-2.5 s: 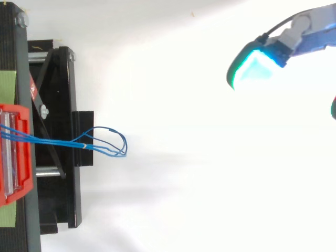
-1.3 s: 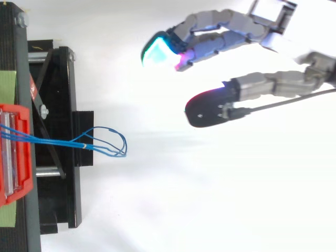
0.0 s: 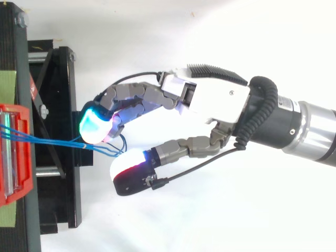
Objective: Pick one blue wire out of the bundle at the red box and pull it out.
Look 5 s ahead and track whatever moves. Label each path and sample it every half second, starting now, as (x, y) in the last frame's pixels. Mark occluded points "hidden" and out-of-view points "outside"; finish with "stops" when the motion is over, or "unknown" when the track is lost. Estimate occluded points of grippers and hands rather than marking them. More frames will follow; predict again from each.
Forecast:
blue wire: (74, 142) (74, 143) (74, 143) (74, 144) (74, 147) (74, 150) (75, 150) (76, 151) (77, 151) (77, 153) (81, 155)
blue wire: (75, 144) (75, 144) (75, 144) (75, 145) (75, 148) (76, 152) (76, 153) (77, 153) (78, 154) (78, 155) (82, 159)
blue wire: (72, 145) (72, 145) (72, 145) (72, 146) (73, 149) (73, 153) (74, 154) (74, 155) (75, 155) (76, 157) (79, 160)
robot's hand: (124, 153) (117, 167) (110, 168) (103, 166) (98, 169) (94, 169) (95, 171) (115, 175) (118, 170) (117, 170) (129, 172)

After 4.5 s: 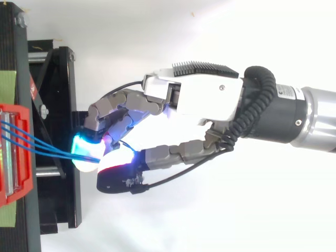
blue wire: (77, 153) (81, 155) (86, 154) (88, 155) (90, 156) (90, 156) (91, 156) (92, 156) (89, 156) (87, 155) (87, 154)
blue wire: (78, 155) (82, 159) (87, 159) (89, 159) (90, 160) (91, 161) (92, 162) (92, 162) (90, 162) (88, 160) (87, 160)
blue wire: (76, 157) (79, 160) (83, 160) (85, 161) (86, 162) (86, 163) (86, 167) (84, 171) (82, 174) (80, 175) (75, 172)
robot's hand: (117, 170) (129, 172) (135, 171) (138, 170) (139, 172) (140, 171) (143, 171) (141, 171) (141, 169) (137, 168) (138, 168)

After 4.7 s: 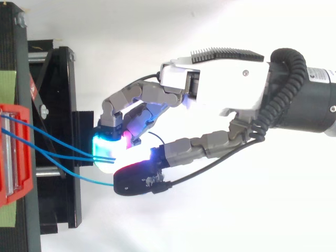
blue wire: (87, 159) (88, 160) (88, 161) (89, 161) (89, 161) (89, 161) (89, 161) (89, 162) (89, 163) (89, 164) (88, 166)
blue wire: (79, 175) (73, 170) (66, 164) (61, 160) stops
robot's hand: (137, 167) (139, 168) (141, 171) (142, 170) (140, 170) (141, 169) (142, 171) (140, 170) (142, 170) (140, 172) (141, 175)

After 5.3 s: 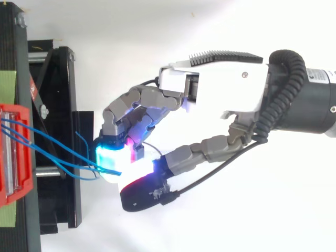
blue wire: (86, 160) (86, 162) (87, 164) (87, 163) (87, 164) (87, 164) (88, 165) (88, 164) (90, 165) (91, 166) (93, 166)
blue wire: (87, 168) (87, 170) (88, 171) (88, 171) (88, 172) (88, 171) (90, 172) (89, 171) (91, 174) (92, 176) (93, 178)
robot's hand: (141, 175) (141, 177) (143, 179) (141, 180) (141, 180) (140, 181) (142, 180) (142, 182) (145, 182) (147, 184) (155, 186)

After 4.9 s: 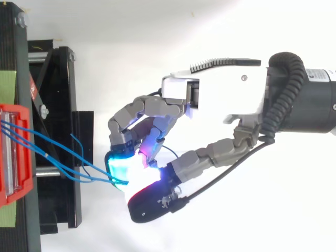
blue wire: (92, 166) (95, 167) (97, 169) (97, 169) (95, 169) (94, 171) (93, 171) (93, 170) (93, 171) stops
blue wire: (93, 178) (95, 179) (96, 180) (96, 182) (94, 183) (93, 183) (88, 178) (83, 172) (81, 166) (82, 162) (81, 160)

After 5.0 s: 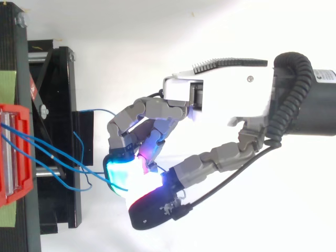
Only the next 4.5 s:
blue wire: (93, 174) (94, 175) (103, 163) (105, 142) (105, 135) stops
blue wire: (81, 160) (81, 160) (79, 156) (78, 152) stops
robot's hand: (154, 190) (157, 194) (179, 189) (217, 169) (214, 162) stops

